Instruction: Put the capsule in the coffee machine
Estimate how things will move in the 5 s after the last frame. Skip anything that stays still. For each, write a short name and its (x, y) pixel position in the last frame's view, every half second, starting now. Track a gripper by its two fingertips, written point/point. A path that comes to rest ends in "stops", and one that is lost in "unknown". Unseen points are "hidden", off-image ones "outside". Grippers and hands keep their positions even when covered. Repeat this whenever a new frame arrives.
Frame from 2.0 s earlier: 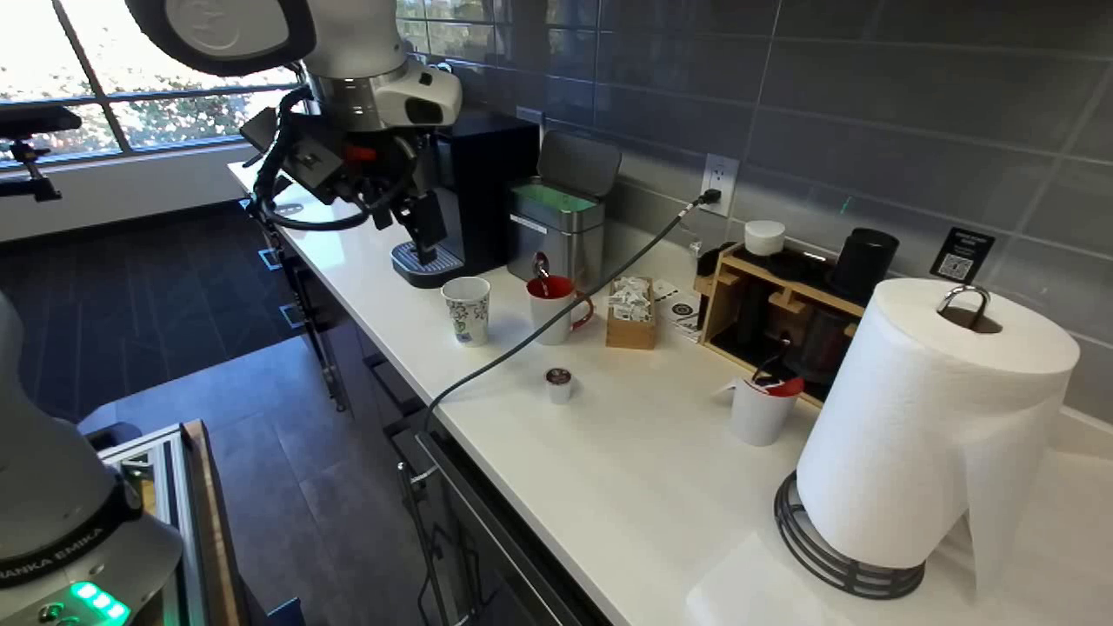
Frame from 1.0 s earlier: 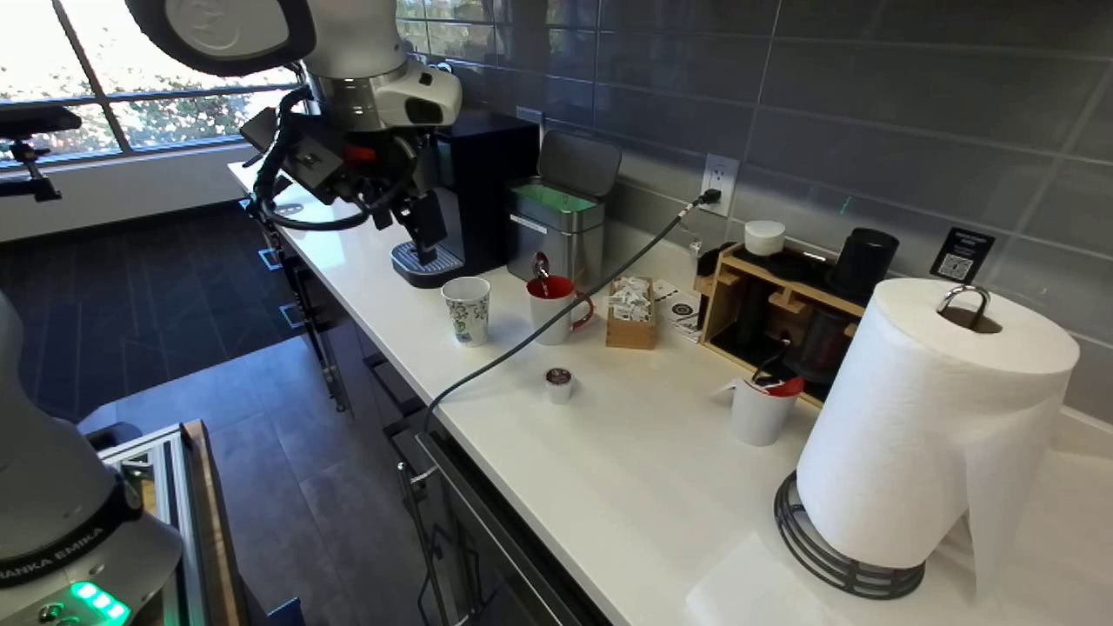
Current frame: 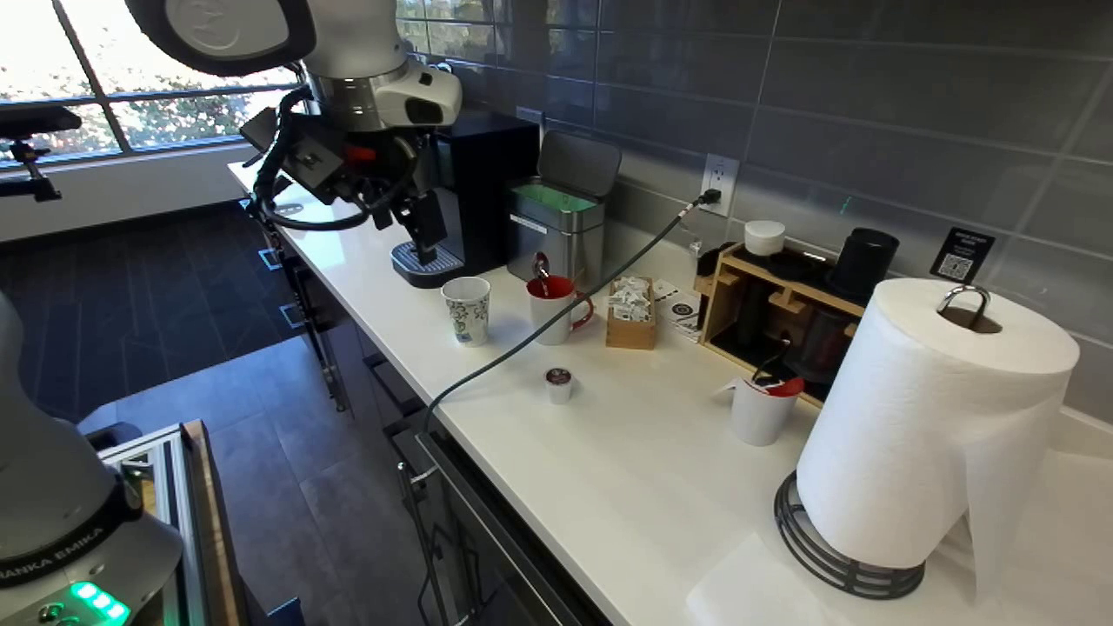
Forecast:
gripper: (429, 262)/(387, 231) (429, 262)/(387, 231) (445, 258)/(406, 228) (515, 288)/(483, 265) (528, 328)/(497, 304) (526, 334)/(497, 311) (561, 359)/(531, 338) (578, 373)/(545, 351) (578, 387)/(545, 362) (575, 398)/(546, 373) (570, 391)/(549, 374)

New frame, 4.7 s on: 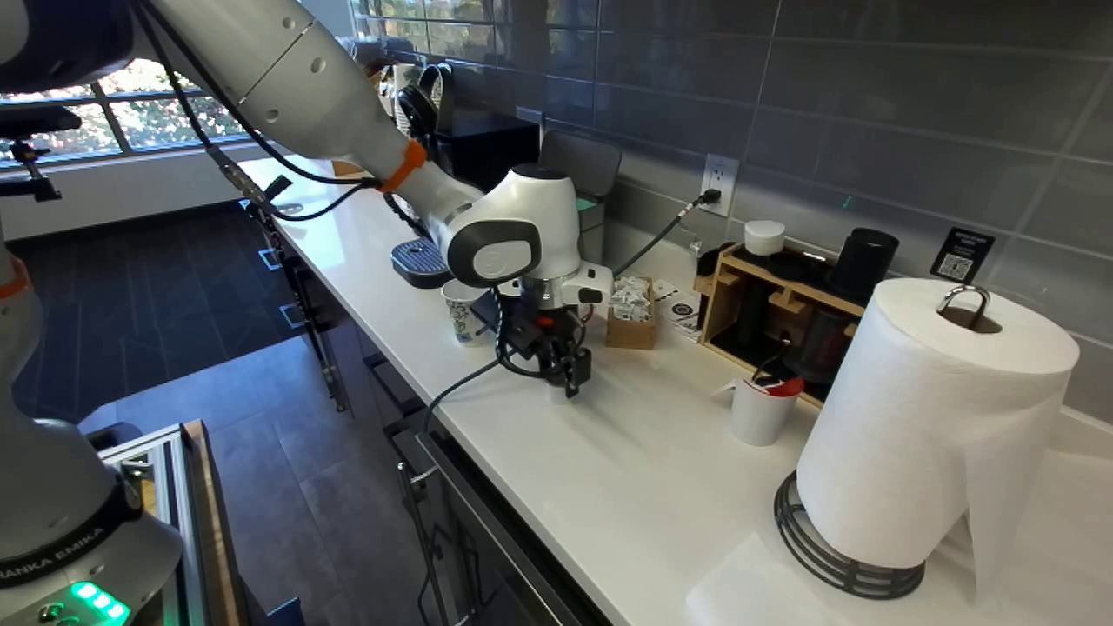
white coffee capsule: (560, 388) (562, 385) (555, 343) (496, 258) (460, 213) (425, 172) (390, 130) (378, 119) (367, 108) (370, 113) (377, 116)
gripper: (572, 394)/(546, 373) (571, 388)/(552, 373) (565, 348)/(545, 335) (511, 253)/(485, 251) (428, 166)/(401, 172) (406, 141)/(378, 149) (401, 120)/(375, 129) (371, 104)/(345, 113) (376, 96)/(352, 105) (383, 103)/(360, 110) (388, 107)/(366, 113)

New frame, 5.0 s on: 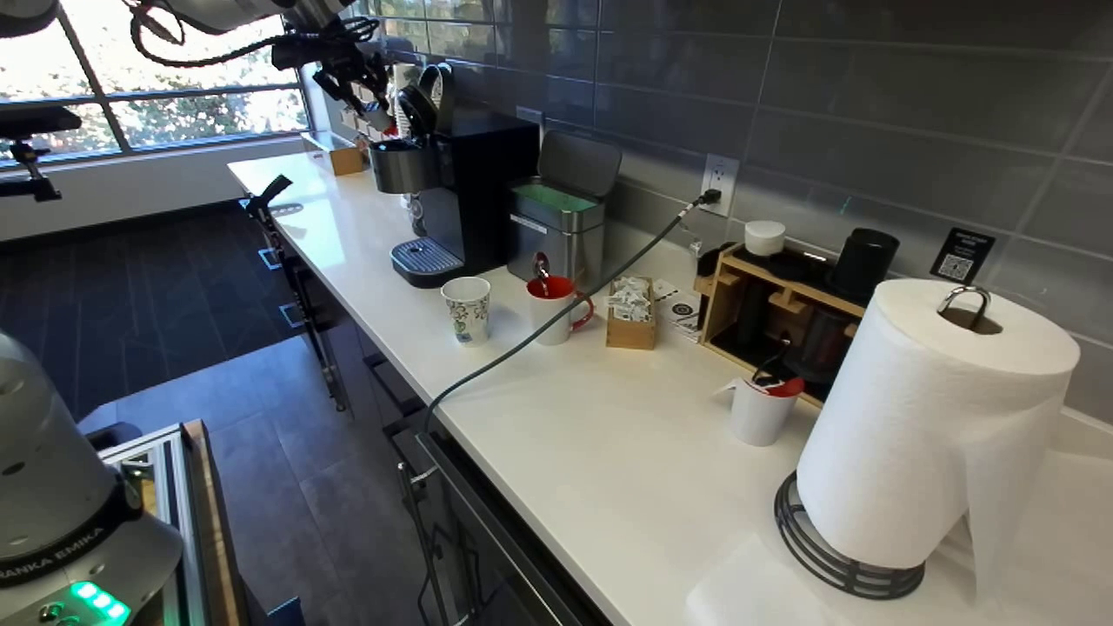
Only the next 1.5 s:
white coffee capsule: (377, 116) (390, 128) (393, 133) (395, 143)
gripper: (388, 107)/(366, 113) (402, 121)/(382, 126) stops

